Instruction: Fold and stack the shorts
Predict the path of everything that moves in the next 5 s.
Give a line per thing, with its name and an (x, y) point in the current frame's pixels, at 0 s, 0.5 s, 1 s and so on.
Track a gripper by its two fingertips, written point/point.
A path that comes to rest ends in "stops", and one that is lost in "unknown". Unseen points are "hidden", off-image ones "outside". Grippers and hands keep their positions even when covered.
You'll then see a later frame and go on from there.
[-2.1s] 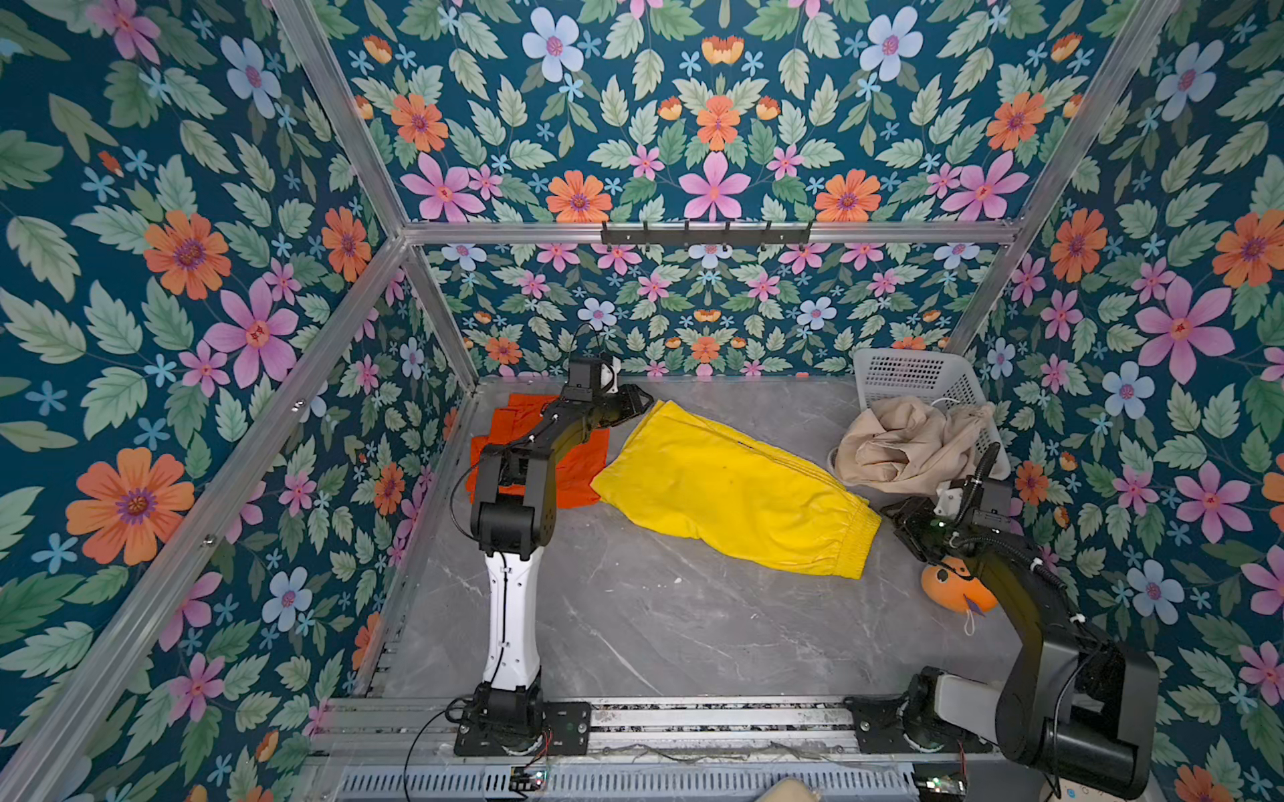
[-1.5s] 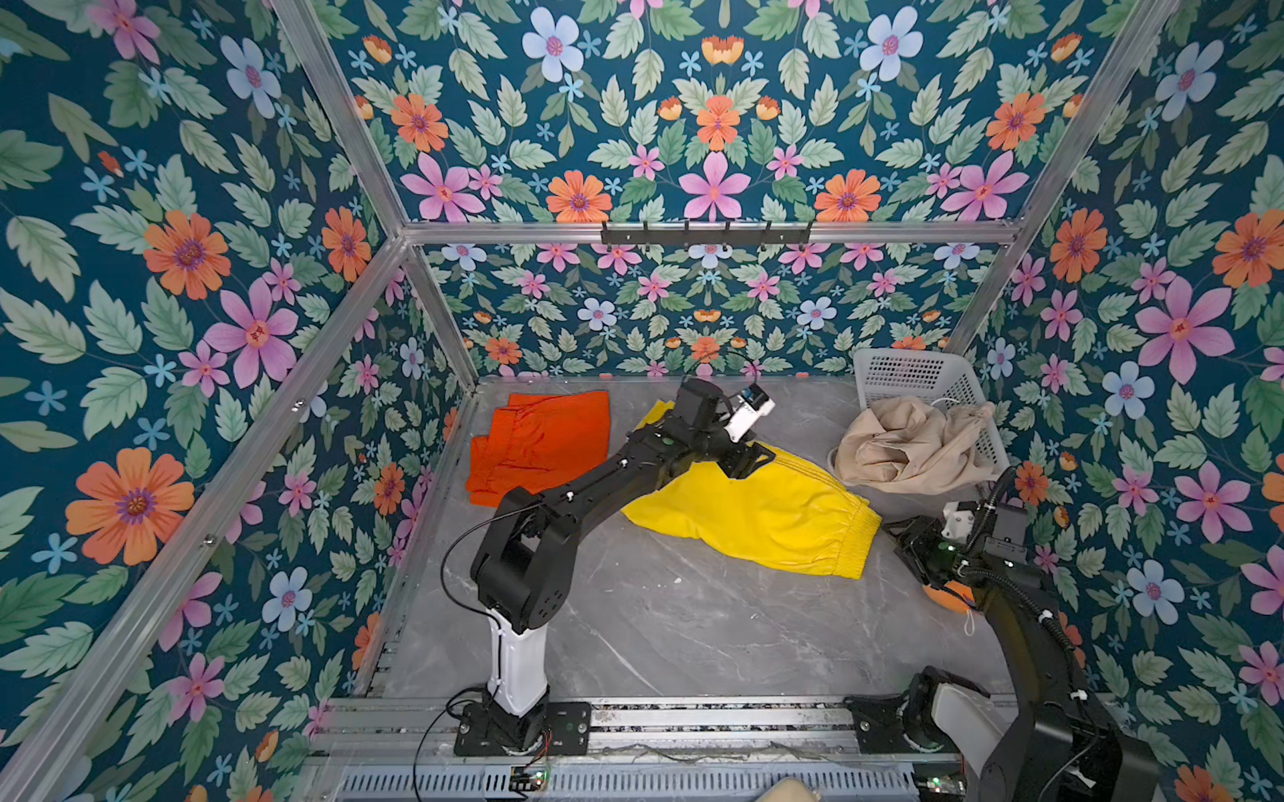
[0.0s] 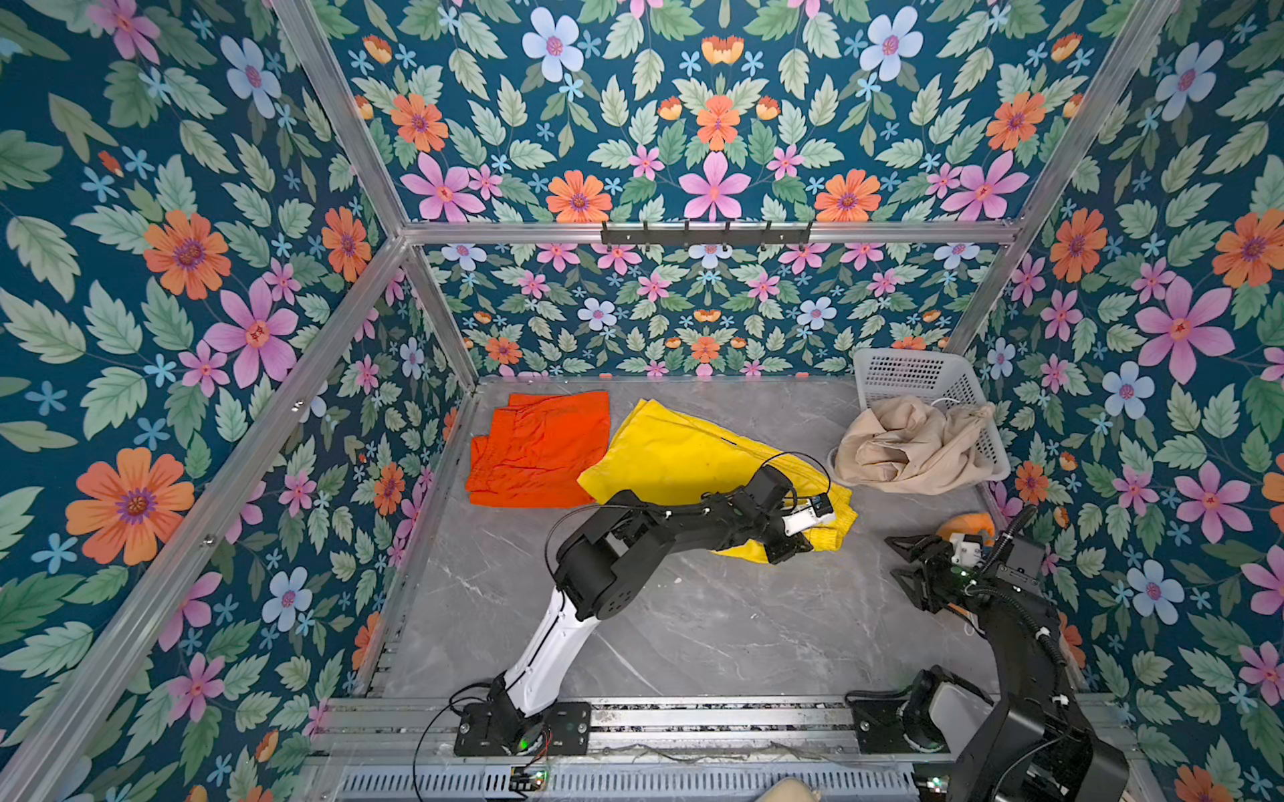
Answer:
yellow shorts: (710, 479) (710, 479) (710, 479) (711, 480) (729, 490) (772, 538) (768, 542) (758, 545) (745, 550) stops
robot's left gripper: (807, 539)/(810, 549) (809, 535)/(814, 544) (811, 536)/(816, 546) (814, 536)/(818, 545) (801, 502)/(815, 521) (668, 470)/(692, 471) (663, 524)/(685, 520) (672, 528)/(682, 526) (674, 528)/(680, 527) (674, 528)/(680, 526) (644, 506)/(670, 500)
robot's right gripper: (886, 538)/(891, 568) (852, 531)/(852, 566) (840, 510)/(838, 545) (827, 508)/(826, 542) (839, 517)/(841, 523) (881, 521)/(887, 525) (867, 498)/(874, 500) (804, 496)/(811, 495) (738, 514)/(745, 511) (703, 539)/(713, 536) (706, 524)/(736, 526)

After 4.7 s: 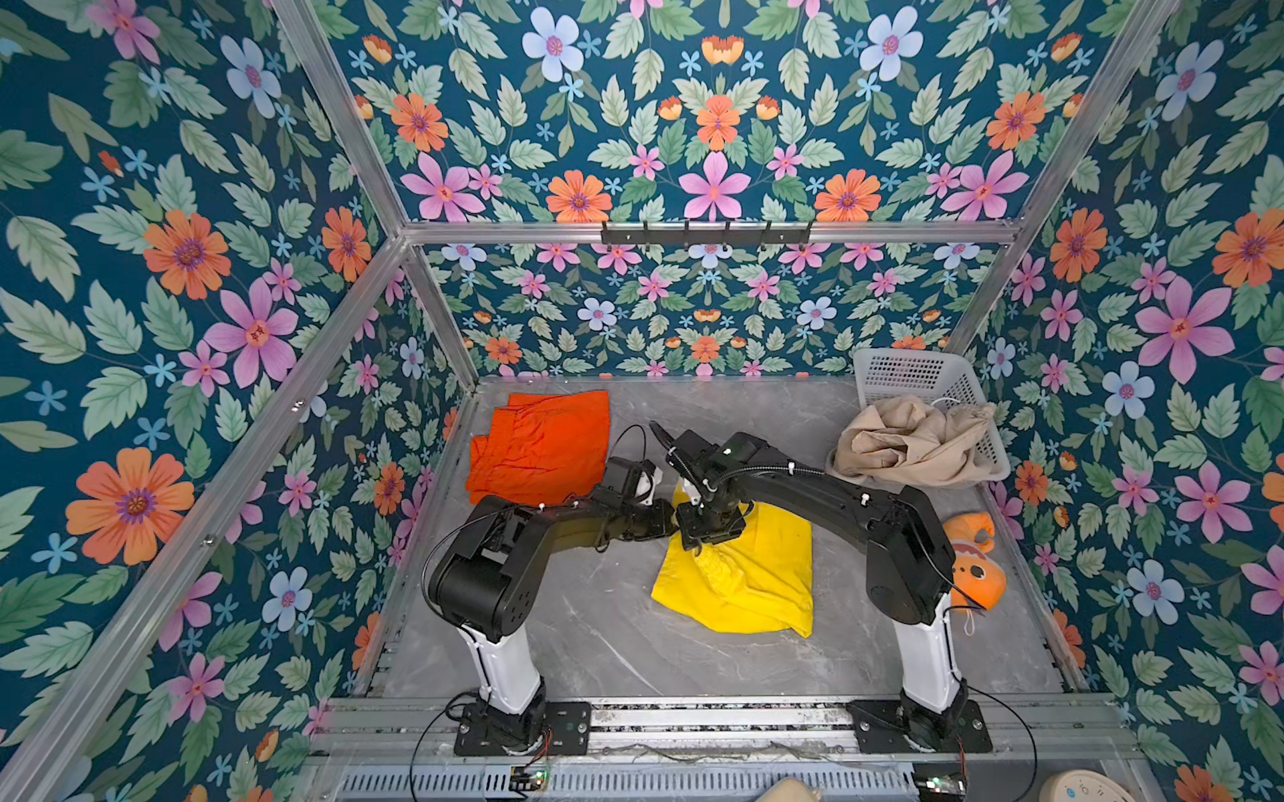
yellow shorts: (736, 555) (736, 555) (736, 555) (736, 555) (745, 553) (748, 553) (750, 551) (712, 497) (615, 435) (556, 399) (542, 413)
robot's left gripper: (669, 526)/(682, 524) (647, 509)/(675, 503) (651, 555)/(685, 548) (659, 552)/(694, 547) (676, 561)/(705, 558) (688, 564)/(702, 562) (700, 553)/(703, 552) (666, 483)/(671, 482) (570, 421)/(575, 421) (510, 378)/(515, 377) (505, 410)/(509, 409)
robot's right gripper: (686, 545)/(712, 540) (725, 531)/(754, 535) (725, 553)/(752, 560) (758, 538)/(788, 550) (796, 587)/(826, 609) (795, 593)/(802, 599) (798, 585)/(800, 586) (770, 523)/(771, 524) (675, 449)/(677, 450) (616, 410)/(617, 410) (601, 437)/(602, 437)

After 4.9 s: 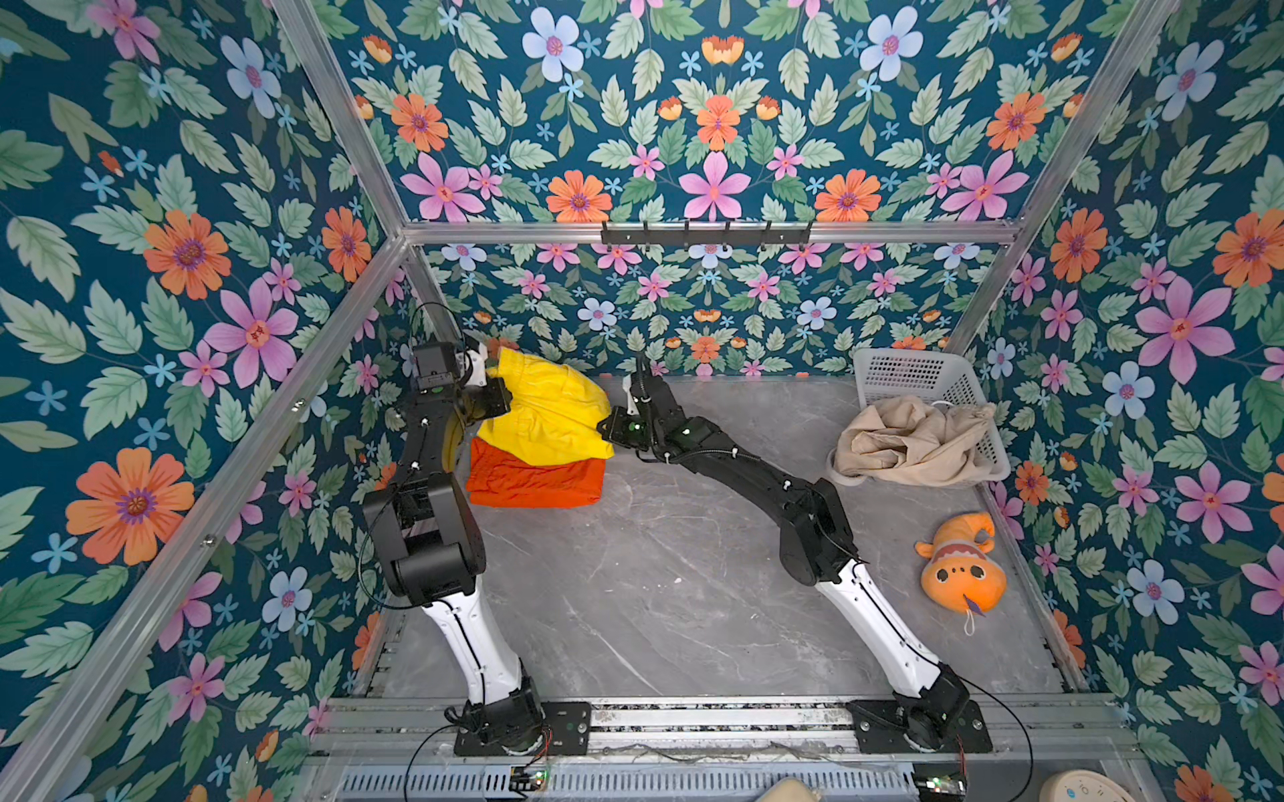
yellow shorts: (542, 409) (543, 428) (544, 443) stops
beige shorts: (913, 443) (913, 443) (913, 443) (913, 443) (913, 443) (913, 443) (913, 443) (913, 443) (910, 443) (909, 432) (903, 416)
robot's left gripper: (503, 395)/(507, 394) (502, 419)/(505, 417) (488, 447)/(505, 441) (460, 396)/(486, 389) (501, 445)/(523, 438) (493, 430)/(520, 421) (546, 409)/(579, 407) (596, 459)/(626, 460) (620, 463)/(649, 465) (619, 461)/(649, 464) (615, 437)/(646, 440)
robot's right gripper: (600, 424)/(601, 424) (594, 448)/(595, 449) (590, 470)/(592, 472) (602, 449)/(619, 456) (580, 471)/(596, 476) (584, 467)/(601, 472) (671, 413)/(694, 416) (875, 436)/(916, 449) (908, 445)/(949, 481) (919, 449)/(920, 450) (965, 353)/(966, 354)

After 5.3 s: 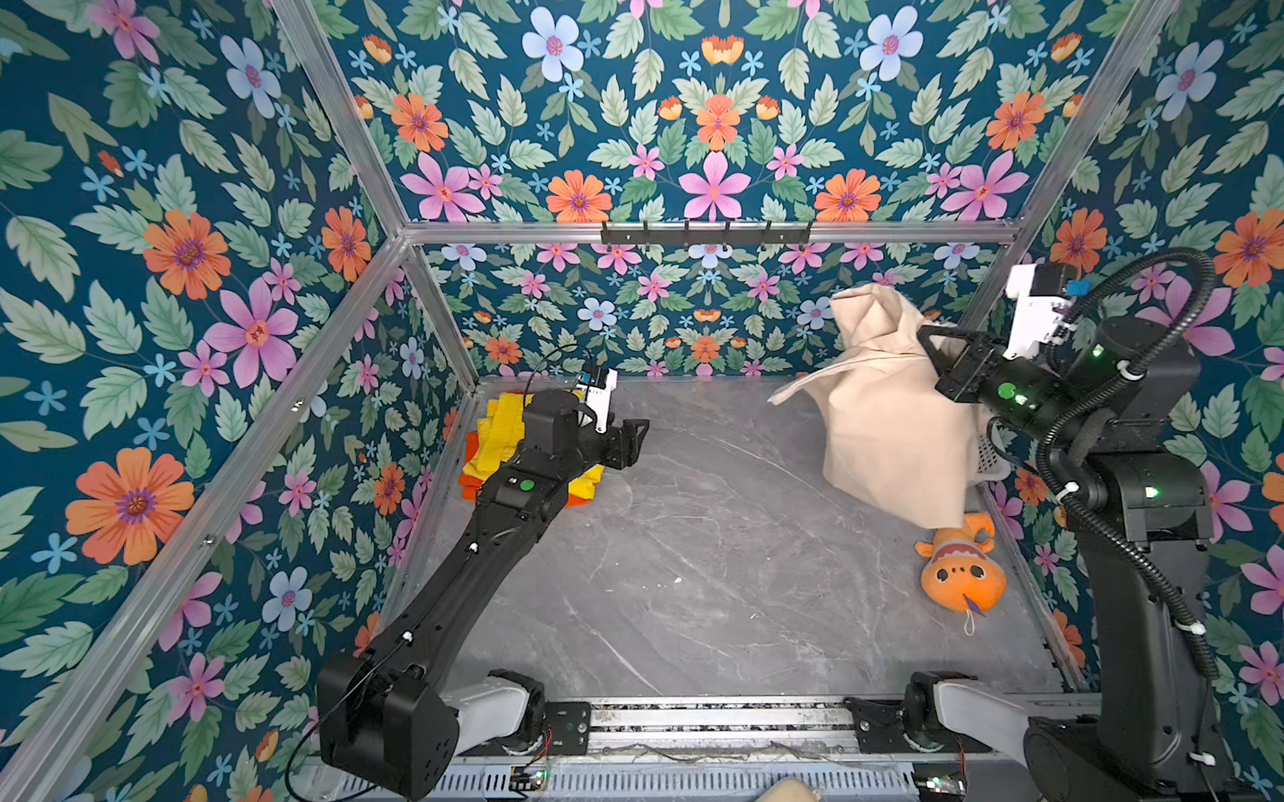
beige shorts: (895, 409) (708, 487) (680, 521) (710, 529) (708, 533) (696, 549) (688, 565) (695, 581) (710, 572) (733, 541) (796, 439)
robot's left gripper: (616, 417)/(649, 424) (594, 414)/(630, 422) (594, 435)/(628, 442) (611, 497)/(642, 500) (614, 499)/(643, 492) (653, 482)/(676, 477) (690, 482)/(709, 486) (711, 501)/(726, 512) (712, 502)/(727, 514) (698, 432)/(720, 447) (678, 453)/(701, 474)
robot's right gripper: (922, 329)/(923, 329) (718, 414)/(719, 413) (746, 459)/(766, 460) (758, 487)/(790, 485) (712, 513)/(739, 511) (688, 563)/(712, 563) (725, 501)/(753, 508) (781, 515)/(806, 530) (772, 514)/(782, 522) (797, 438)/(799, 439) (816, 345)/(817, 346)

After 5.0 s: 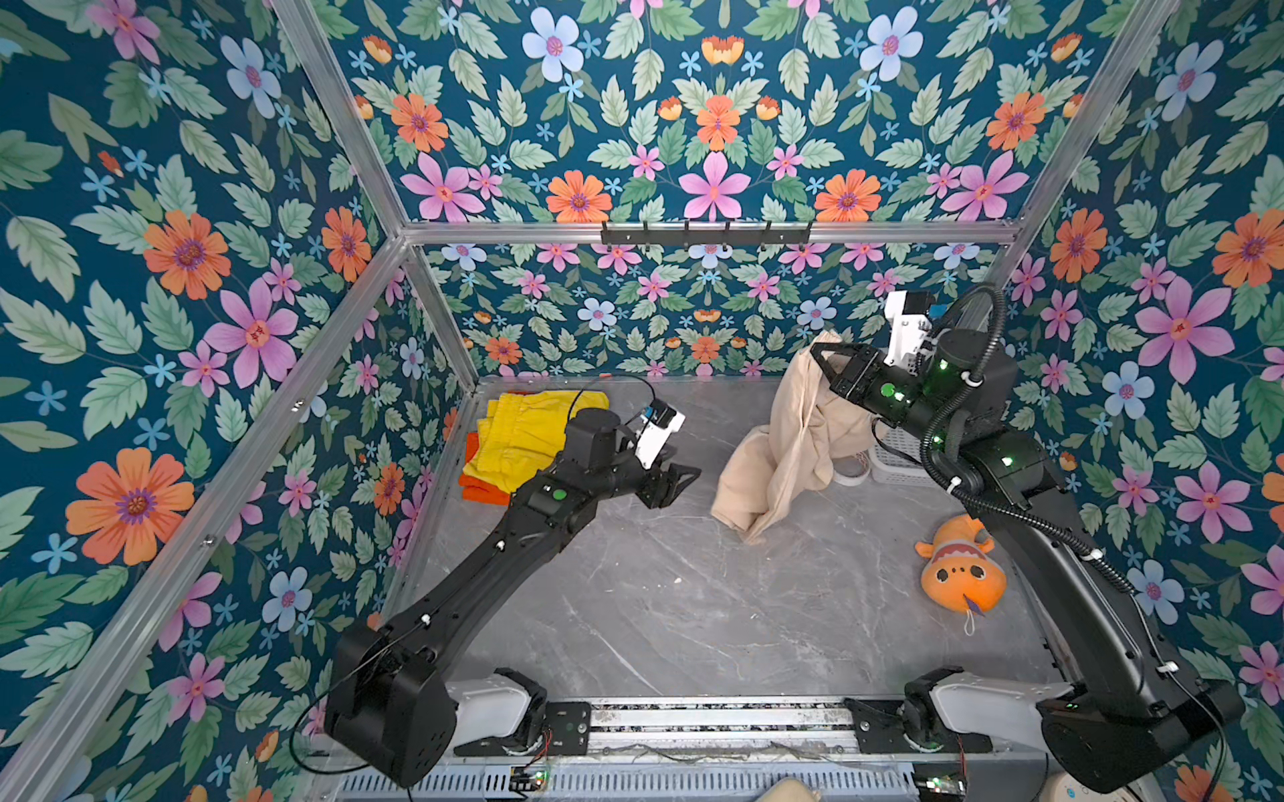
beige shorts: (796, 439) (766, 433) (770, 437) (768, 435) (766, 435) (778, 437) (762, 431) (720, 421) (682, 409) (700, 390) (718, 500)
robot's left gripper: (678, 453)/(701, 473) (685, 514)/(702, 544) (702, 532)/(722, 563) (723, 537)/(749, 565) (716, 530)/(740, 543) (694, 497)/(696, 497) (558, 392)/(558, 392) (518, 365)/(519, 365) (513, 270)/(514, 271) (544, 377)/(545, 378) (576, 517)/(577, 517)
robot's right gripper: (816, 345)/(817, 346) (819, 315)/(820, 316) (811, 318)/(812, 319) (806, 320)/(808, 321) (803, 321)/(805, 322) (834, 322)/(836, 323) (894, 340)/(895, 341) (880, 385)/(881, 385) (816, 297)/(817, 298) (823, 400)/(824, 401) (822, 587)/(824, 589)

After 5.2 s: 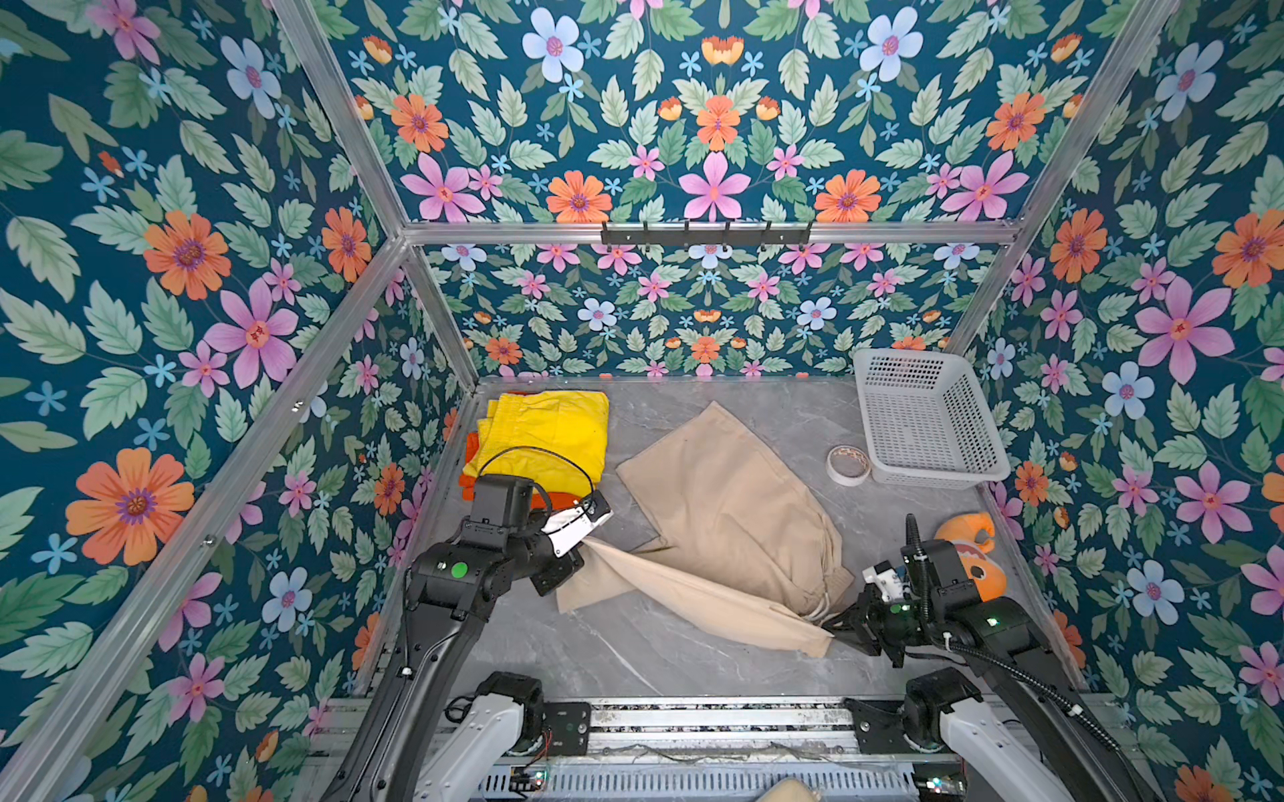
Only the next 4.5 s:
beige shorts: (722, 533) (706, 511) (716, 497) (725, 495) (730, 495) (736, 497) (736, 498) (737, 502) (740, 508) (751, 529)
robot's left gripper: (580, 542)/(581, 542) (615, 439)/(615, 440) (639, 398)/(639, 399) (669, 378)/(669, 379) (675, 380)/(675, 381) (690, 373)/(702, 396) (650, 367)/(677, 387) (661, 438)/(685, 444) (637, 472)/(662, 473) (626, 495)/(652, 492)
robot's right gripper: (823, 628)/(825, 630) (822, 582)/(824, 585) (824, 557)/(826, 559) (832, 547)/(832, 549) (835, 540)/(836, 542) (830, 539)/(835, 557) (855, 536)/(870, 564) (779, 542)/(799, 560) (797, 567)/(817, 585) (825, 571)/(847, 587)

